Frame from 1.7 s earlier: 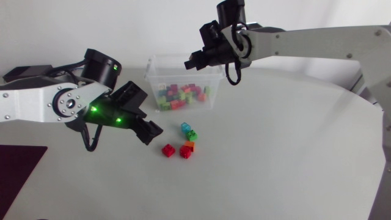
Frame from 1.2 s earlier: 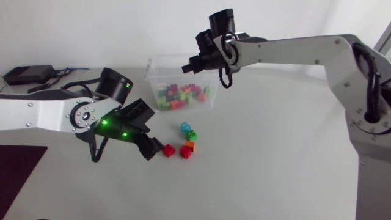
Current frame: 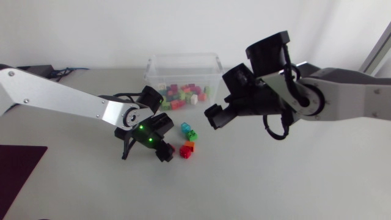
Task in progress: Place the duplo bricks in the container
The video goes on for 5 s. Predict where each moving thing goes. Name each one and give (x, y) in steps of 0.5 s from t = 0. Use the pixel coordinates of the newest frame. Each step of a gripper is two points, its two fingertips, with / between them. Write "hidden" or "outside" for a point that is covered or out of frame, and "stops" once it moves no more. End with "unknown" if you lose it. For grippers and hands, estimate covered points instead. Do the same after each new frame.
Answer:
red duplo brick: (169, 150) (162, 129) (155, 107) (150, 88) (146, 70) (154, 62) (164, 61) (168, 75) (171, 89) stops
translucent blue duplo brick: (186, 128) hidden hidden hidden hidden hidden (199, 95) (199, 79) (199, 63) hidden (191, 102)
robot's left gripper: (161, 146)/(171, 158) (161, 143)/(165, 148) (150, 111)/(156, 116) (145, 93)/(152, 96) (142, 75)/(149, 77) (150, 67)/(157, 68) (159, 62)/(171, 64) (152, 70)/(174, 76) (149, 116)/(168, 130) (162, 131)/(179, 147) (167, 139)/(185, 152)
robot's right gripper: (204, 117)/(225, 103) (194, 141)/(212, 126) (180, 130)/(196, 118) (181, 133)/(192, 124) (183, 133)/(187, 129) (187, 125)/(191, 122) (200, 101)/(205, 98) (206, 68)/(211, 66) (198, 65)/(203, 63) (191, 62)/(200, 59) (198, 57)/(220, 50)

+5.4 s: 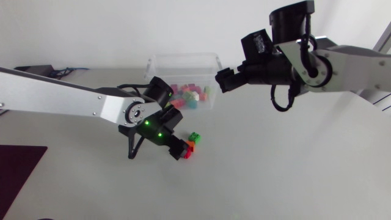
red duplo brick: (185, 152) (185, 151) (185, 147) (174, 128) (167, 97) (161, 72) (162, 69) (165, 65) (166, 62) (170, 72) (177, 88)
robot's left gripper: (170, 143)/(186, 157) (177, 147)/(190, 160) (181, 153)/(186, 158) (166, 127)/(172, 132) (156, 89)/(163, 93) (157, 76)/(165, 78) (158, 73)/(165, 75) (161, 70)/(168, 71) (161, 66)/(168, 68) (164, 66)/(171, 67) (168, 64)/(175, 65)
robot's right gripper: (214, 81)/(238, 72) (216, 102)/(239, 92) (209, 118)/(230, 107) (201, 132)/(218, 118) (187, 150)/(200, 133) (186, 153)/(196, 136) (185, 155)/(194, 139) (183, 157)/(192, 139) (182, 166)/(191, 146) (186, 171)/(195, 151) (191, 170)/(200, 151)

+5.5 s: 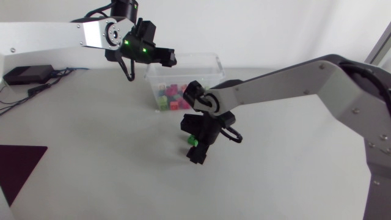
orange duplo brick: hidden (198, 155) (199, 148) (219, 110) (221, 95) (224, 74) (221, 52) (212, 60) (198, 89) (196, 94) (195, 95)
green duplo brick: (193, 140) (193, 140) (193, 140) (193, 140) hidden (193, 140) hidden hidden hidden (161, 54) (170, 56)
robot's left gripper: (160, 63)/(178, 65) (143, 57)/(164, 60) (135, 88)/(156, 96) (164, 128)/(182, 140) (181, 138)/(196, 148) (185, 139)/(197, 145) (185, 143)/(191, 147) (165, 114)/(173, 117) (153, 83)/(162, 84) (155, 60)/(163, 61) (166, 56)/(174, 57)
robot's right gripper: (195, 165)/(204, 147) (193, 161)/(201, 146) (198, 159)/(202, 153) (218, 120)/(223, 114) (219, 105)/(225, 100) (221, 84)/(228, 80) (222, 55)/(230, 53) (202, 57)/(210, 55) (191, 60)/(198, 58) (189, 68)/(207, 63) (212, 61)/(234, 55)

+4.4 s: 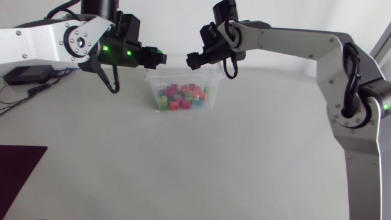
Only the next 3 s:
green duplo brick: (159, 54) (169, 52) (175, 71) (197, 101) stops
robot's left gripper: (153, 62)/(161, 63) (164, 58)/(172, 59) (168, 52)/(184, 55) (140, 30)/(165, 34) (83, 35)/(115, 38) (42, 71)/(80, 76) (39, 104)/(76, 108)
robot's right gripper: (188, 67)/(204, 62) (205, 60)/(227, 54) (228, 71)/(252, 65) (267, 55)/(298, 48) (300, 72)/(339, 63) (322, 103)/(367, 95) (319, 123)/(362, 117)

